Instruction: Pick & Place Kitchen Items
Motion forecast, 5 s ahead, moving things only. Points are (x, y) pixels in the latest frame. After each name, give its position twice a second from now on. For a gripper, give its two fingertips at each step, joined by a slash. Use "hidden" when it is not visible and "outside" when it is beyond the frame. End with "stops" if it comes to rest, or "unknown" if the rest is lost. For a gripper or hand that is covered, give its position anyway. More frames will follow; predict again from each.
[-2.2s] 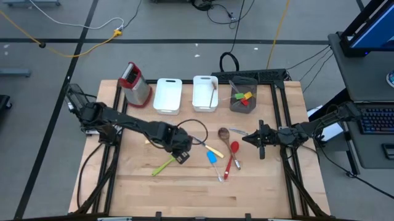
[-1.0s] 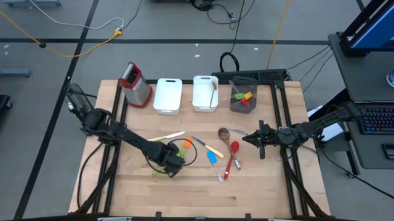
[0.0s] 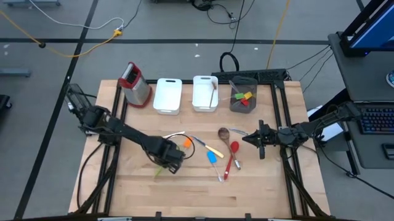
green plastic spoon: (169, 160) (181, 143) (201, 104) (211, 96) (213, 91) (210, 93) (209, 94) (211, 94) (214, 95) (215, 102) (215, 102)
robot's left gripper: (164, 164)/(164, 164) (184, 146)/(185, 146) (205, 104)/(205, 104) (215, 99)/(215, 99) (217, 93)/(217, 92) (212, 94)/(212, 93) (209, 94)/(209, 92) (214, 94)/(215, 93) (214, 96)/(216, 91) (215, 91)/(217, 86) (205, 120)/(208, 120)

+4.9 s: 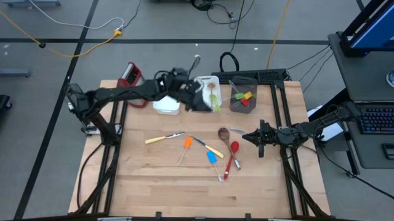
dark wooden spoon: (228, 146) (228, 146) (228, 146) (228, 146) (228, 146) (228, 146) (228, 146) (228, 146) (228, 146) (228, 145) (217, 139)
robot's left gripper: (210, 112)/(212, 111) (202, 129)/(203, 130) (184, 125)/(184, 126) (162, 125)/(162, 125) (154, 127)/(154, 127) stops
robot's right gripper: (243, 137)/(243, 137) (242, 142)/(242, 142) (240, 139)/(240, 139) (227, 138)/(227, 138) (228, 144)/(229, 143) (226, 145)/(231, 142) (227, 147)/(231, 144) (226, 144)/(230, 141) (226, 146)/(231, 142) (227, 144)/(230, 142) (215, 139)/(216, 139)

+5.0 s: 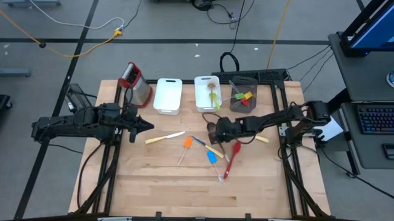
dark wooden spoon: (217, 139) (209, 122) (211, 93) (207, 89) (206, 90) (209, 93) (206, 96) stops
robot's right gripper: (215, 139)/(216, 139) (205, 118)/(206, 119) (210, 90)/(210, 92) (202, 82)/(203, 83) (203, 90)/(204, 91) (205, 91)/(207, 93) (206, 93)/(207, 96) (203, 94)/(204, 96) (215, 123)/(215, 123) (221, 124)/(222, 124) (230, 144)/(230, 144)

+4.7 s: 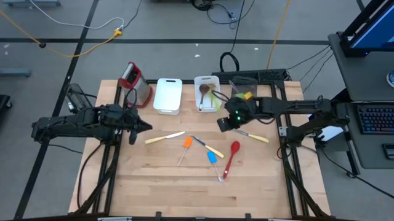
robot's left gripper: (152, 127)/(152, 128) (144, 121)/(144, 122) (140, 120)/(140, 122) stops
robot's right gripper: (222, 128)/(222, 128) (233, 146)/(233, 146) (233, 153)/(234, 153) (231, 161)/(237, 161) (229, 155)/(235, 157) (229, 151)/(235, 153) (231, 153)/(236, 155) (228, 156)/(234, 158) (229, 156)/(235, 158) (232, 151)/(233, 152) (231, 149)/(231, 149)

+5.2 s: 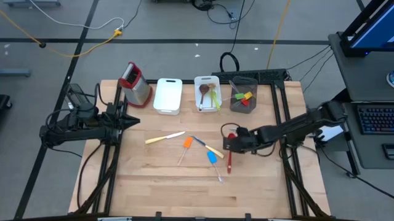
red plastic spoon: (231, 152) (221, 127) (211, 101) (208, 92) (208, 93) (209, 95) (205, 96) (195, 96) (191, 96) stops
robot's left gripper: (140, 120)/(140, 121) (140, 120)/(140, 121) (140, 117)/(140, 118) (140, 115)/(140, 116) (140, 115)/(140, 116) (140, 114)/(140, 115) (140, 114)/(140, 115) (140, 114)/(140, 115) (140, 114)/(140, 115) (140, 114)/(140, 115) (139, 109)/(139, 110)
robot's right gripper: (230, 147)/(230, 147) (215, 116)/(215, 116) (211, 92)/(211, 93) (203, 84)/(203, 84) (206, 91)/(207, 92) (207, 93)/(208, 94) (206, 93)/(207, 95) (205, 90)/(206, 91) (198, 84)/(199, 86) (194, 69)/(194, 70) (190, 74)/(190, 74)

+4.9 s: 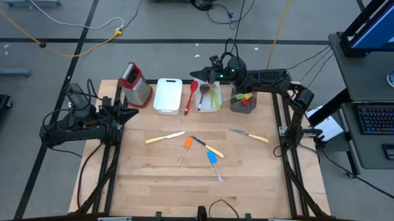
robot's right gripper: (191, 73)/(190, 73) (188, 79)/(189, 76) (195, 83)/(200, 79) (195, 85)/(201, 82) (194, 87)/(201, 85) (194, 86)/(200, 84) (192, 85)/(198, 83) (187, 85)/(192, 82) (183, 108)/(187, 102) (183, 118)/(186, 111) (181, 115)/(186, 111)

